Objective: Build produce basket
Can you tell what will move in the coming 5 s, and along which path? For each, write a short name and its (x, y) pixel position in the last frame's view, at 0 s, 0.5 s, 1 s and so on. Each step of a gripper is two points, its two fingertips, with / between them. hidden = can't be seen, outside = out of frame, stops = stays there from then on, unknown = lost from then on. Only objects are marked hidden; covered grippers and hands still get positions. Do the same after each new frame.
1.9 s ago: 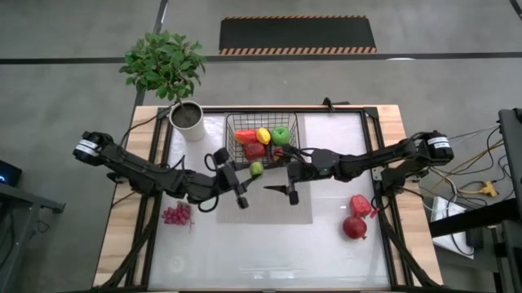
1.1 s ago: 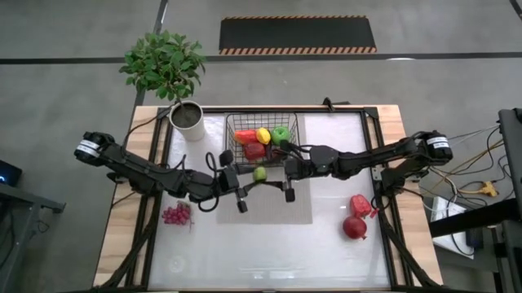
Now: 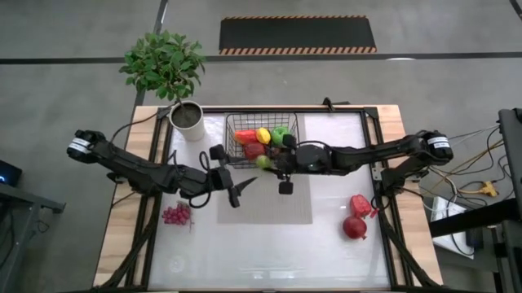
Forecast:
green cucumber: (263, 163) (259, 139) (256, 144) (257, 150) (260, 160) stops
robot's left gripper: (250, 159)/(256, 176) (233, 150)/(239, 166) (230, 150)/(237, 166) (230, 150)/(237, 166) (230, 150)/(237, 166) (230, 150)/(237, 166) (231, 150)/(237, 167) (233, 154)/(240, 170) (242, 159)/(248, 175) (238, 153)/(245, 170) (232, 146)/(241, 161)
robot's right gripper: (263, 167)/(264, 160) (260, 144)/(261, 137) (258, 149)/(258, 143) (258, 152)/(258, 142) (255, 148)/(255, 141) (259, 148)/(259, 148) (271, 172)/(271, 172) (281, 186)/(281, 186) (315, 194)/(315, 194) (357, 199)/(361, 197) (355, 206)/(372, 200)

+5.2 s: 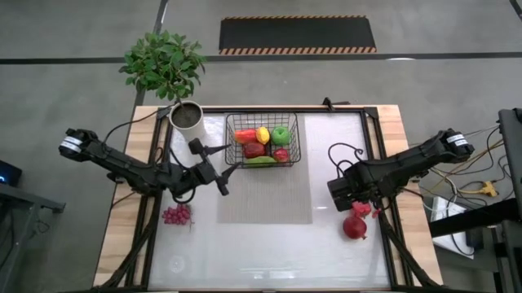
red bell pepper: (360, 206) (360, 206) (360, 206) (342, 187) (313, 157) (294, 144) (278, 136) (275, 137) (272, 143) stops
robot's right gripper: (353, 209)/(370, 203) (353, 211)/(370, 205) (353, 211)/(366, 207) (341, 199)/(353, 195) (314, 162)/(323, 154) (285, 147)/(290, 135) (284, 141)/(284, 128) (282, 140)/(279, 128) (278, 145)/(274, 135) (274, 146)/(271, 134) (273, 147)/(270, 132)

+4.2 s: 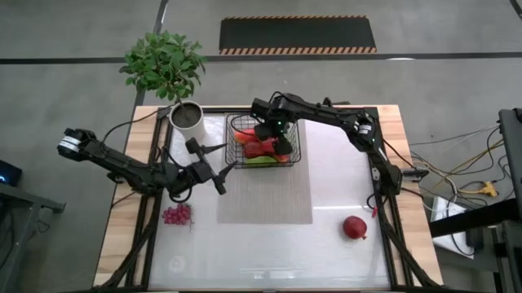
robot's left gripper: (228, 144)/(237, 160) (228, 144)/(237, 160) (228, 144)/(237, 160) (228, 144)/(237, 160) (228, 144)/(237, 160) (234, 151)/(241, 166) (255, 157)/(257, 163) (264, 160)/(264, 160) stops
robot's right gripper: (275, 146)/(272, 135) (273, 146)/(270, 133) (274, 145)/(271, 130) (268, 139)/(267, 131) (281, 164)/(281, 162) (309, 191)/(309, 191) (310, 192)/(310, 192) (352, 208)/(352, 208) (357, 234)/(364, 228) (351, 239)/(365, 224) (353, 237)/(364, 224)

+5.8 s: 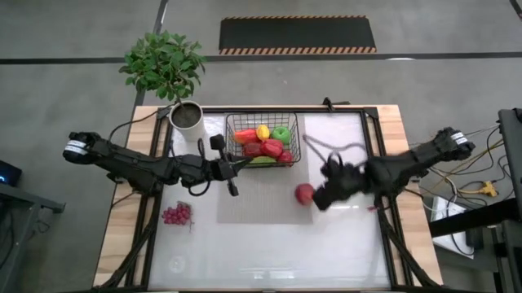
red pomegranate: (305, 195) (282, 182) (278, 178) (279, 177) (279, 177) (279, 177) (279, 177) (281, 179) (280, 187) (270, 188) (268, 182)
robot's left gripper: (253, 157)/(253, 157) (250, 174)/(250, 174) (256, 187)/(256, 196) (263, 182)/(265, 195) (267, 176)/(272, 187) (268, 173)/(272, 184) (268, 177)/(271, 184) (269, 181)/(270, 182) (271, 184)/(271, 184) (270, 184)/(270, 184) (266, 181)/(267, 185)
robot's right gripper: (315, 194)/(324, 187) (304, 185)/(307, 180) (287, 182)/(288, 181) (294, 172)/(294, 172) (294, 172)/(294, 172) (295, 174)/(295, 174) stops

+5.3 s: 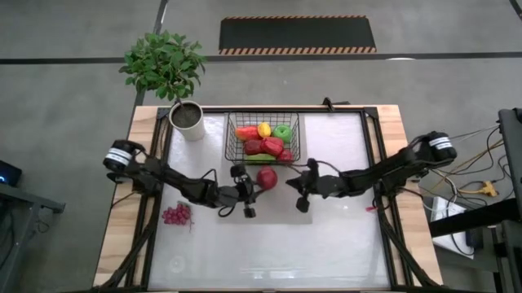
red pomegranate: (267, 178) (266, 177) (266, 181) (259, 179) (254, 175) stops
robot's left gripper: (264, 183)/(265, 187) (254, 182)/(256, 186) (254, 182)/(255, 186) (255, 180)/(257, 184) (246, 173)/(250, 181) (236, 172)/(240, 185) (236, 170)/(238, 183) (230, 179)/(230, 191) (223, 177)/(223, 189) stops
robot's right gripper: (286, 182)/(286, 182) (267, 176)/(267, 176) (268, 181)/(268, 181) (270, 194)/(270, 194) (271, 194)/(271, 194) (264, 192)/(265, 187) (251, 196)/(257, 178) (253, 203)/(260, 186) (244, 192)/(254, 176) (245, 185)/(256, 171) (245, 182)/(257, 168)

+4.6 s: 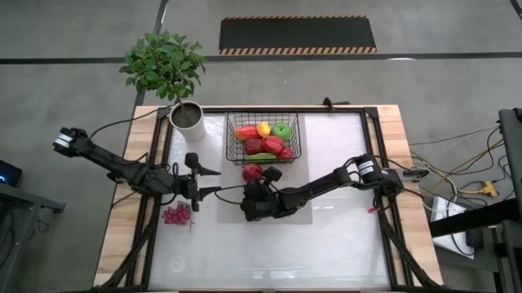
red pomegranate: (252, 173) (253, 174) (254, 174) (254, 175) (255, 176) (255, 177) (254, 176) (253, 176) (257, 179) (260, 181) (259, 183)
robot's left gripper: (221, 175)/(221, 187) (220, 175)/(220, 187) (220, 174)/(220, 186) (220, 174)/(220, 187) (220, 175)/(220, 187) (221, 176)/(221, 188) (224, 180)/(224, 192) (225, 180)/(225, 192) (225, 180)/(225, 192) (226, 176)/(227, 189) (237, 178)/(237, 192)
robot's right gripper: (245, 184)/(256, 170) (246, 181)/(257, 167) (247, 180)/(257, 167) (247, 182)/(257, 170) (248, 186)/(258, 174) (254, 187)/(262, 171) (255, 186)/(260, 169) (254, 187)/(258, 171) (254, 187)/(258, 173) (263, 189)/(266, 174) (263, 192)/(265, 175)

